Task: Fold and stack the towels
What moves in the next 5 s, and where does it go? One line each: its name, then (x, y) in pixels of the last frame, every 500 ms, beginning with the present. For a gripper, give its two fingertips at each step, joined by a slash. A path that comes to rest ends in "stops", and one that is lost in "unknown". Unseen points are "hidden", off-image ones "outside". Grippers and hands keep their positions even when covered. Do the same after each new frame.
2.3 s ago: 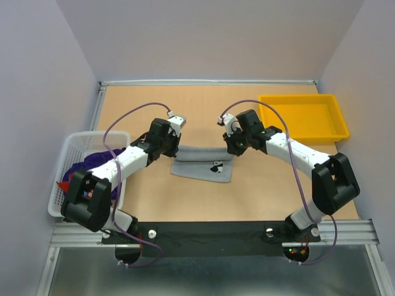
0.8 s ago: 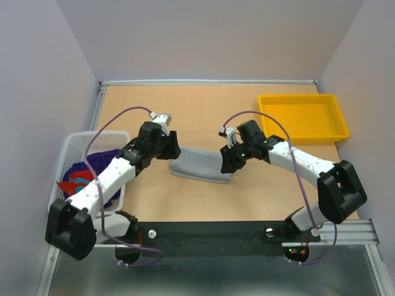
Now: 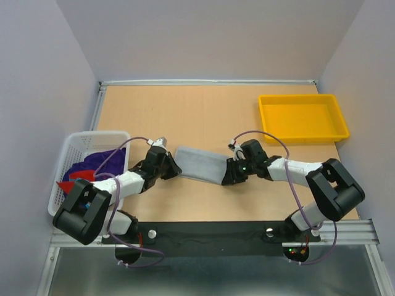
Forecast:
grey towel: (201, 165) (206, 166) (208, 166) (209, 165) (209, 165) (207, 163) stops
robot's left gripper: (178, 171)/(180, 170) (176, 166)/(179, 165) (186, 168)/(188, 167) (183, 171)/(184, 170) (182, 172)/(183, 171) (175, 164)/(178, 162) (199, 142)/(217, 141) (233, 161)/(244, 165) (228, 164)/(238, 168) (232, 167)/(232, 167) (233, 160)/(233, 160)
robot's right gripper: (223, 183)/(225, 182) (226, 170)/(231, 169) (223, 158)/(227, 158) (223, 157)/(228, 156) (205, 178)/(208, 176) (213, 165)/(222, 161) (254, 144)/(274, 147) (264, 151)/(284, 158) (260, 155)/(280, 162) (252, 155)/(270, 161) (235, 153)/(246, 163)

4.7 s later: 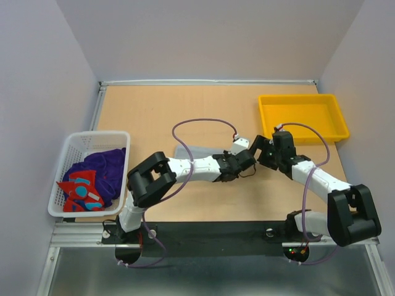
grey towel: (204, 161) (207, 160) (207, 161) (207, 161) (213, 153) (220, 146) (226, 138) (245, 128) (263, 119) (274, 118) (281, 119)
robot's left gripper: (229, 167)/(229, 167) (234, 161)/(234, 161) (231, 160)/(231, 160) (235, 159)/(235, 159) (235, 162)/(235, 162) (219, 161)/(235, 164) (160, 131)/(179, 130) (152, 135)/(170, 135) (152, 137)/(170, 137) stops
robot's right gripper: (244, 154)/(260, 161) (233, 151)/(243, 162) (234, 149)/(242, 160) (230, 149)/(236, 159) (231, 156)/(232, 157) (232, 149)/(232, 149) (247, 126)/(247, 126) (270, 110)/(270, 110) (286, 116)/(286, 116) (294, 118)/(294, 118) (301, 117)/(301, 117)

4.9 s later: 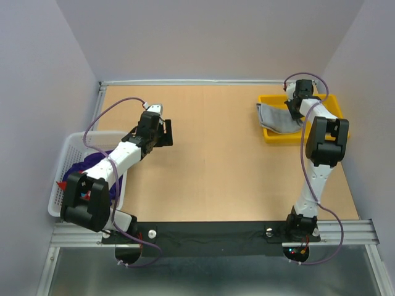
grey towel: (280, 118) (286, 119) (290, 119) stops
purple towel: (100, 173) (100, 173) (100, 173) (100, 173) (100, 173) (100, 173) (100, 173) (100, 173) (102, 169) (106, 161) (106, 162)
red and teal patterned towel: (80, 191) (80, 191) (80, 191) (80, 191) (80, 191) (80, 191) (80, 191) (80, 191) (81, 189) (82, 182) (83, 179)
robot's left gripper: (153, 139)/(170, 139) (153, 139)/(170, 139) (153, 139)/(170, 139) (153, 139)/(171, 139) (151, 136)/(169, 135) (104, 139)/(119, 129) (88, 161)/(100, 150) (102, 164)/(107, 160) (99, 146)/(99, 146) (107, 128)/(107, 128) (96, 140)/(110, 129)
robot's right gripper: (299, 117)/(300, 117) (305, 118)/(305, 118) (309, 113)/(309, 113) (309, 112)/(314, 110) (312, 100)/(333, 99) (268, 99)/(288, 103) (236, 130)/(254, 129) (234, 132)/(251, 131) (233, 136)/(251, 134) (233, 136)/(250, 134) (233, 139)/(250, 137)

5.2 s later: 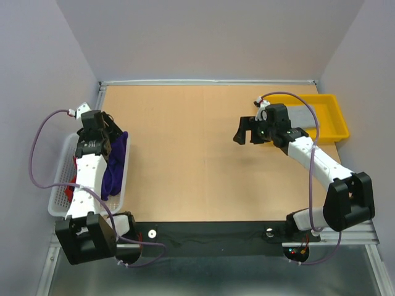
purple towel: (106, 162) (106, 162) (106, 162) (101, 128) (125, 110) (193, 91) (207, 139) (203, 144) (201, 147) (199, 145) (208, 152)
robot's left gripper: (102, 141)/(116, 130) (112, 144)/(123, 133) (117, 140)/(117, 140) (76, 82)/(76, 82) (108, 27)/(108, 27) (193, 22)/(193, 22) (174, 143)/(179, 141) (168, 160)/(182, 153) (183, 159)/(197, 158) (186, 164)/(188, 164) (200, 159)/(201, 159)
robot's right gripper: (233, 139)/(250, 137) (233, 142)/(250, 140) (233, 144)/(250, 141) (234, 142)/(251, 139) (237, 138)/(254, 136) (242, 129)/(261, 128) (241, 133)/(260, 131) (231, 153)/(246, 151) (219, 130)/(232, 127) (224, 128)/(226, 128) (223, 118)/(224, 118)

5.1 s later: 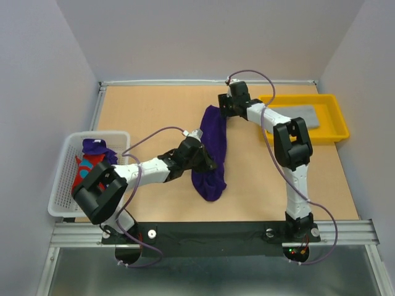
purple towel: (211, 154) (214, 155) (217, 155) (217, 155) (217, 155) (216, 154) (213, 152) (213, 143) stops
robot's left gripper: (215, 165)/(216, 165) (202, 160)/(214, 156) (219, 162)/(228, 161) (217, 163)/(223, 162) (219, 162)/(219, 162) (191, 167)/(191, 167) (170, 179)/(170, 179) (178, 180)/(178, 180) stops
robot's right gripper: (221, 112)/(233, 110) (233, 132)/(247, 132) (238, 159)/(251, 160) (238, 166)/(251, 167) (236, 168)/(248, 169) (225, 174)/(235, 174) (228, 170)/(228, 170) (233, 136)/(241, 137) (224, 150)/(233, 146) (219, 152)/(224, 148) (227, 157)/(227, 157)

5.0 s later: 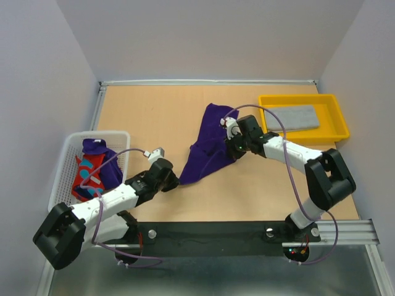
purple towel: (212, 146) (213, 150) (214, 155) (214, 157) (215, 155) (216, 154) (217, 154) (217, 154) (217, 156) stops
robot's left gripper: (178, 180)/(178, 180) (174, 179)/(174, 179) (172, 181)/(176, 179) (167, 184)/(180, 178) (173, 184)/(182, 180) (179, 183)/(187, 180) (182, 185)/(189, 182) (184, 185)/(187, 183) (183, 184)/(184, 184) (179, 181)/(180, 181) (177, 179)/(177, 179)
robot's right gripper: (225, 156)/(225, 156) (233, 176)/(233, 176) (246, 183)/(253, 186) (244, 169)/(248, 169) (239, 154)/(242, 154) (241, 151)/(248, 151) (238, 163)/(244, 163) (242, 174)/(244, 175) (246, 187)/(249, 189) (247, 187)/(252, 191) (245, 188)/(253, 193)

